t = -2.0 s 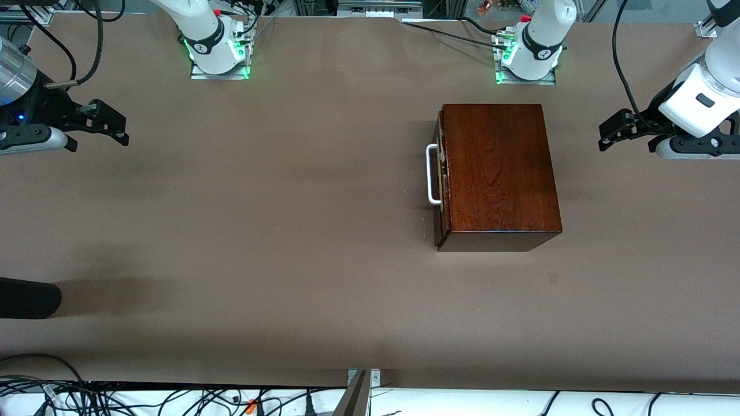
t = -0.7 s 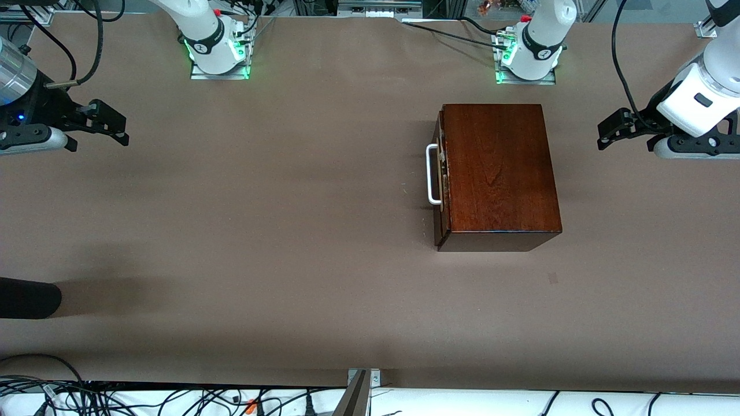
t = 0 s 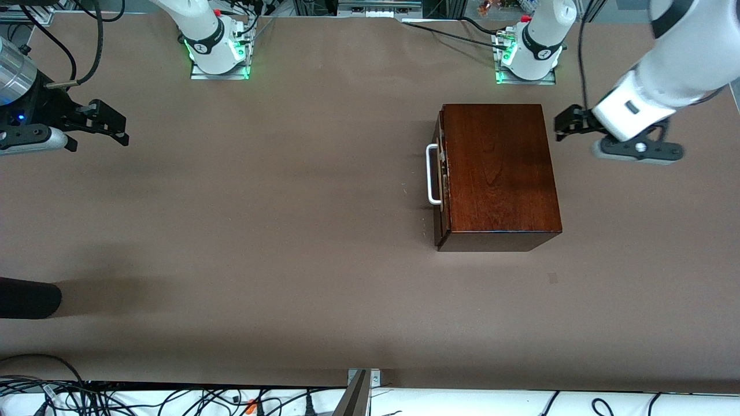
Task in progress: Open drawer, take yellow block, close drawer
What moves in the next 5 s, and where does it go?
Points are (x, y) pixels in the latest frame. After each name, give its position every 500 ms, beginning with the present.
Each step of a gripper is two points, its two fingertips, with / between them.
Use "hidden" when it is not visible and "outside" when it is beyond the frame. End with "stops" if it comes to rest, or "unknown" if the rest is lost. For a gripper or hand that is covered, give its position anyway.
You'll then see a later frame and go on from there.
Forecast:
wooden drawer with white handle: (482, 177) (482, 177) (482, 177) (482, 177) (482, 177) (482, 177) (482, 177) (482, 177) (477, 177) (466, 177) (454, 177)
robot's left gripper: (555, 137)/(599, 142) (467, 139)/(508, 143) (402, 140)/(440, 145) (397, 156)/(432, 158) (397, 164)/(430, 165) (401, 166)/(433, 166) (400, 168)/(431, 168) (399, 170)/(430, 169) (394, 172)/(426, 169) (376, 170)/(407, 167) (364, 168)/(396, 166)

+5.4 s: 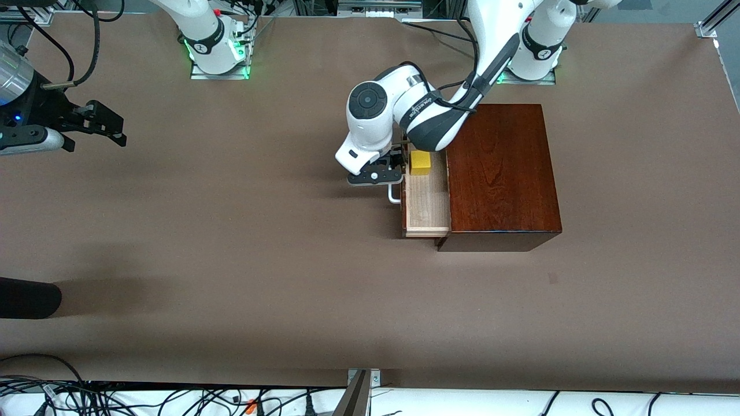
robot's left gripper: (359, 168)/(390, 166) (355, 168)/(387, 167) (384, 167)/(420, 169) (472, 166)/(515, 171) (566, 157)/(611, 167) (608, 150)/(655, 153) stops
robot's right gripper: (75, 148)/(123, 143) (71, 151)/(119, 147) (67, 157)/(116, 153) (81, 158)/(129, 152) (199, 152)/(239, 131) (326, 134)/(348, 105) (398, 154)/(409, 126) (415, 163)/(421, 136) (418, 174)/(421, 148) (419, 176)/(421, 151) (419, 176)/(421, 155)

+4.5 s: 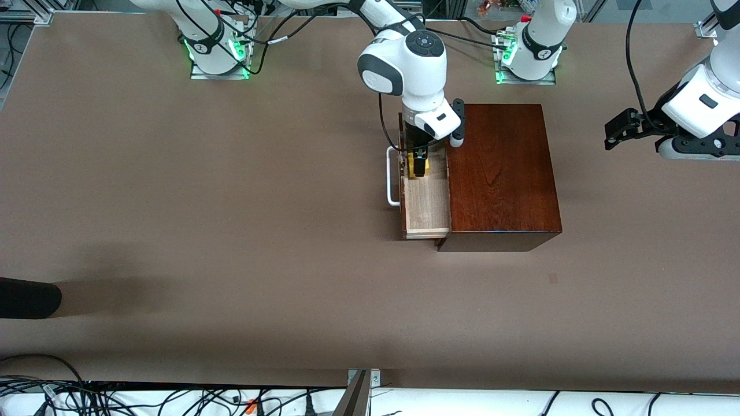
wooden drawer with white handle: (443, 177) (443, 177) (443, 177) (443, 177) (443, 177) (443, 177) (443, 177) (443, 177) (443, 177) (444, 177) (458, 177)
yellow block: (419, 163) (419, 164) (418, 161) (418, 155) (373, 161) (291, 176) (210, 191) (163, 206) (176, 220) (206, 226) (211, 228)
robot's left gripper: (608, 146)/(654, 148) (608, 146)/(654, 148) (607, 145)/(654, 147) (607, 145)/(654, 146) (592, 137)/(636, 141) (540, 122)/(581, 136) (462, 110)/(490, 139) (389, 136)/(401, 171) (368, 151)/(369, 183) (382, 154)/(382, 185) (399, 156)/(398, 187)
robot's right gripper: (419, 176)/(421, 151) (419, 176)/(420, 155) (419, 174)/(420, 158) (419, 172)/(420, 156) (403, 147)/(410, 129) (304, 172)/(318, 150) (183, 203)/(204, 184) (142, 212)/(165, 200) (160, 224)/(182, 219) (192, 228)/(212, 227) (204, 235)/(223, 235)

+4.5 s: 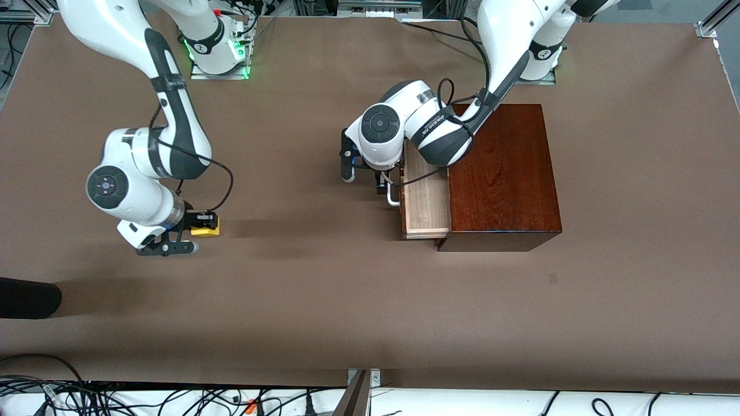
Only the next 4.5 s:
wooden drawer with white handle: (443, 177) (457, 177) (471, 177) (482, 177) stops
robot's left gripper: (381, 154)/(381, 185) (397, 155)/(396, 187) (419, 163)/(419, 195) (422, 163)/(422, 195) (424, 163)/(424, 196) (424, 164)/(425, 196) (416, 145)/(432, 178) (481, 140)/(518, 166) (587, 160)/(635, 173) (609, 142)/(656, 148)
robot's right gripper: (191, 227)/(210, 227) (204, 235)/(223, 235) (202, 235)/(225, 235) (186, 242)/(220, 241) (154, 208)/(192, 205) (109, 163)/(152, 159) (92, 153)/(138, 148) (92, 151)/(138, 147) (84, 149)/(131, 145) (92, 157)/(138, 153)

